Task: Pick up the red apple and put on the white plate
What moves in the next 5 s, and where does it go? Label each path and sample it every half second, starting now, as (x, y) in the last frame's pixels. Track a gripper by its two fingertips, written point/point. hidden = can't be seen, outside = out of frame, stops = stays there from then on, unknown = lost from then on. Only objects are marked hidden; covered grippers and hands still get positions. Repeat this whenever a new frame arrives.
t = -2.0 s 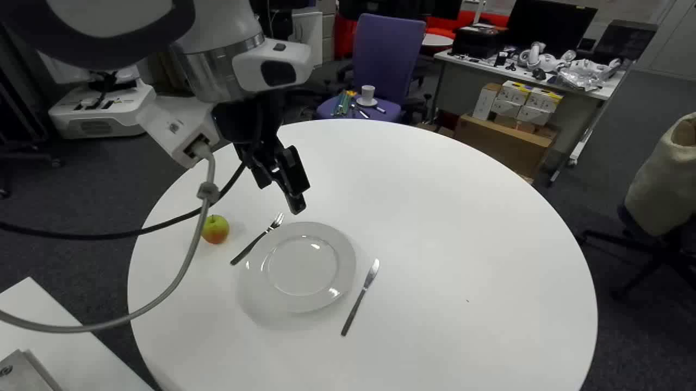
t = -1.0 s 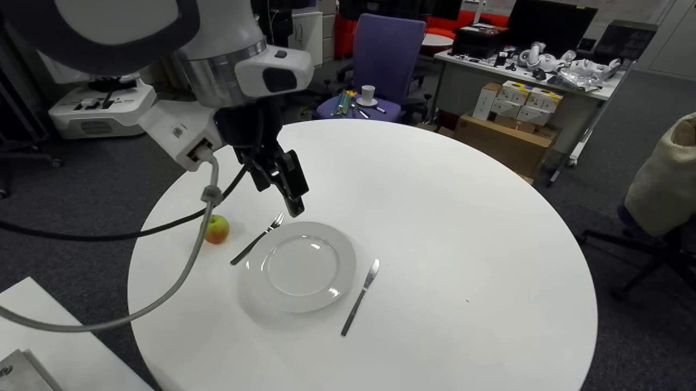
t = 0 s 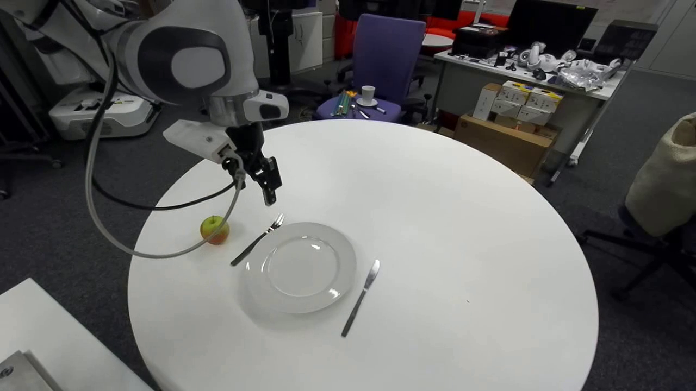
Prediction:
gripper: (272, 203)/(244, 190) (252, 193)/(227, 179) (253, 195)/(227, 181) (237, 208)/(211, 195) (226, 218)/(200, 207) (228, 222)/(201, 213) (227, 224)/(199, 216) (226, 226)/(198, 219) (225, 232)/(197, 225) (232, 234)/(203, 229) (238, 224)/(210, 218)

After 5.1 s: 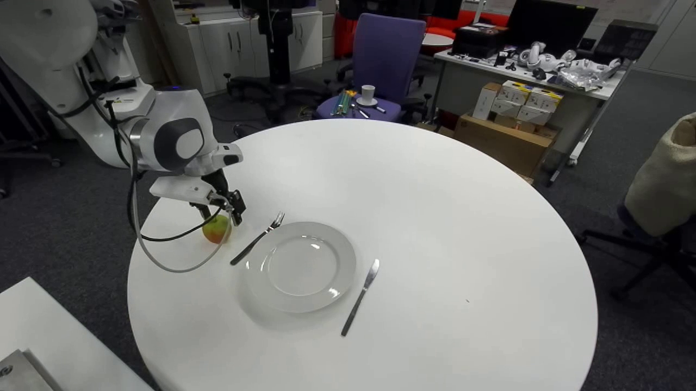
red-green apple: (216, 228) (216, 228) (216, 228) (216, 228) (215, 228) (218, 236) (223, 229) (232, 232) (248, 247) (264, 260) (287, 263)
gripper: (238, 223)/(210, 218) (234, 226)/(206, 221) (233, 228)/(205, 223) (231, 231)/(205, 227) (229, 232)/(208, 228) (232, 239)/(211, 234) (239, 235)/(218, 229) (247, 236)/(226, 228) (263, 254)/(242, 243) (278, 268)/(259, 254) (302, 272)/(282, 257)

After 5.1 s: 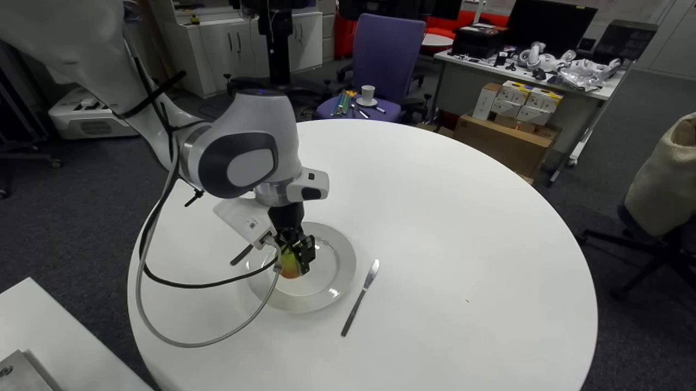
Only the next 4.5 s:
red-green apple: (290, 263) (302, 256) stops
gripper: (304, 271)/(285, 257) (316, 265)/(296, 252) (315, 258)/(295, 246) (312, 260)/(292, 248) (313, 261)/(293, 249) (313, 262)/(293, 249) (316, 261)/(290, 246) (319, 254)/(292, 239) (313, 219)/(284, 208) (268, 192)/(236, 184)

